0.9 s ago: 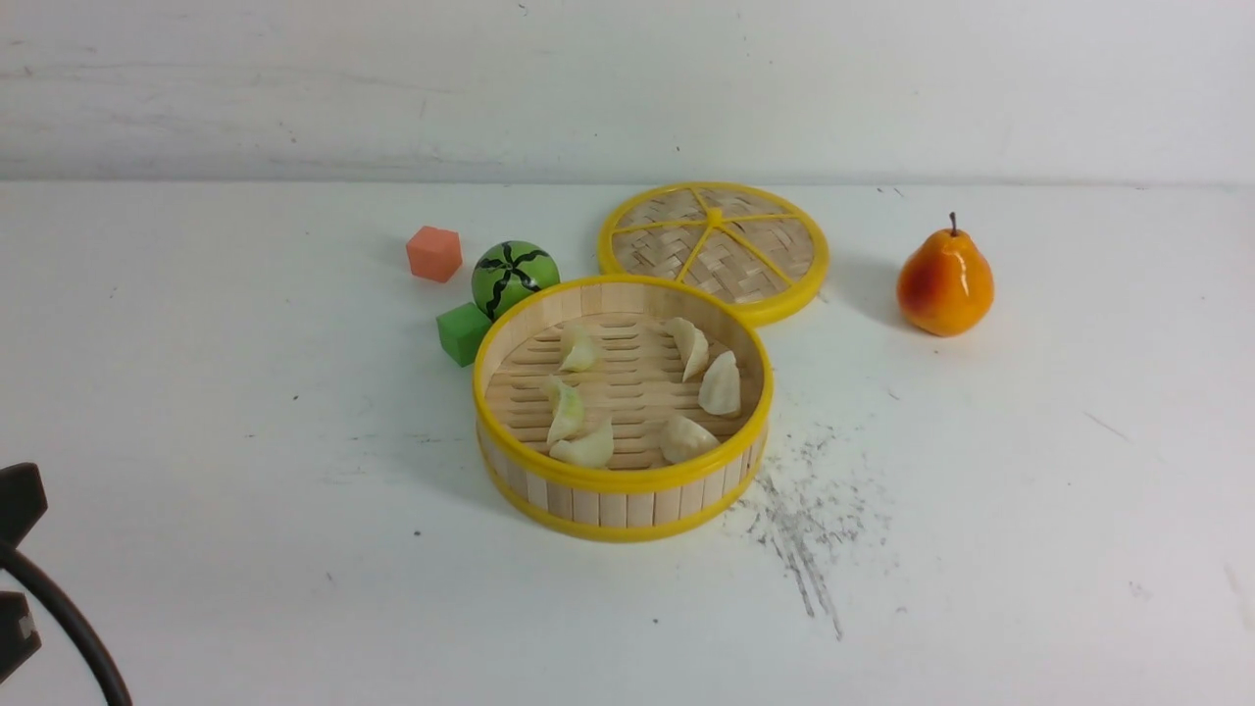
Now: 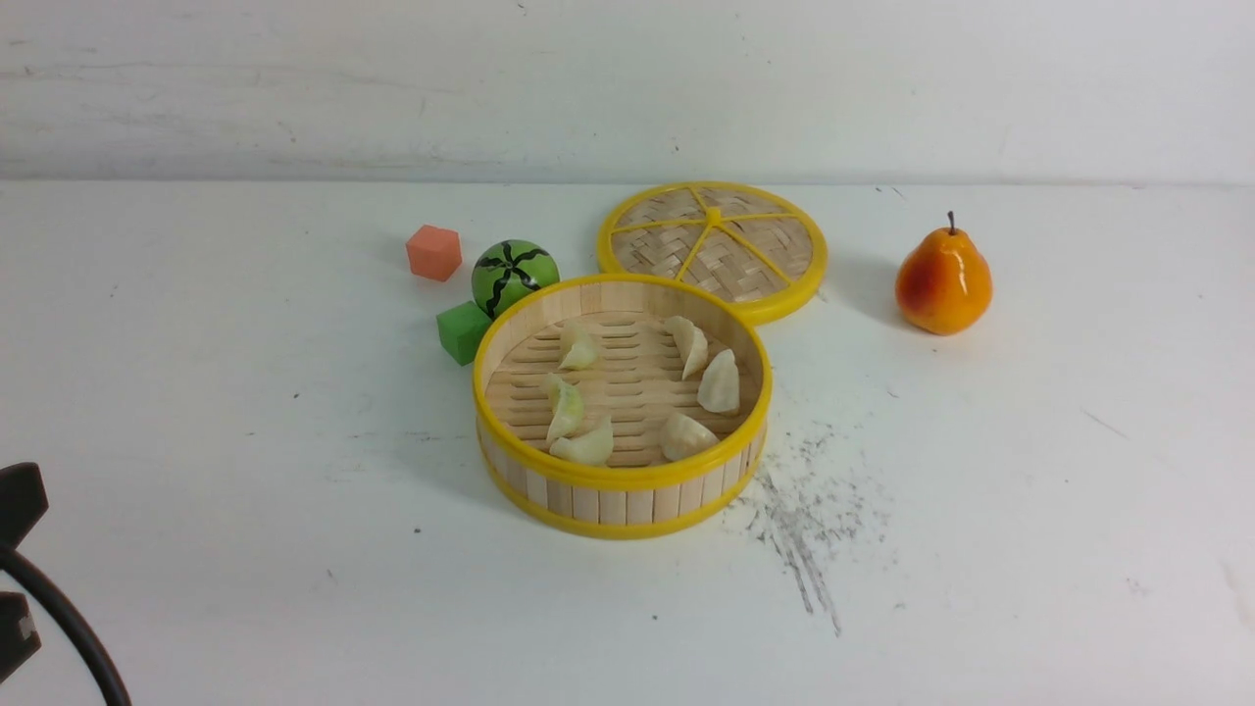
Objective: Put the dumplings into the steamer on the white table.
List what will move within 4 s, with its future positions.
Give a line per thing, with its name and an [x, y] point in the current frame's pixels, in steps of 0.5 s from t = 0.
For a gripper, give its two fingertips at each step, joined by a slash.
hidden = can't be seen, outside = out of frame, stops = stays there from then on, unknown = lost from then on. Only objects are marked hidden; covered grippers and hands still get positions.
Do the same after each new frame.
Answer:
robot's left gripper: outside/[28, 485] outside/[31, 503] outside outside outside stops

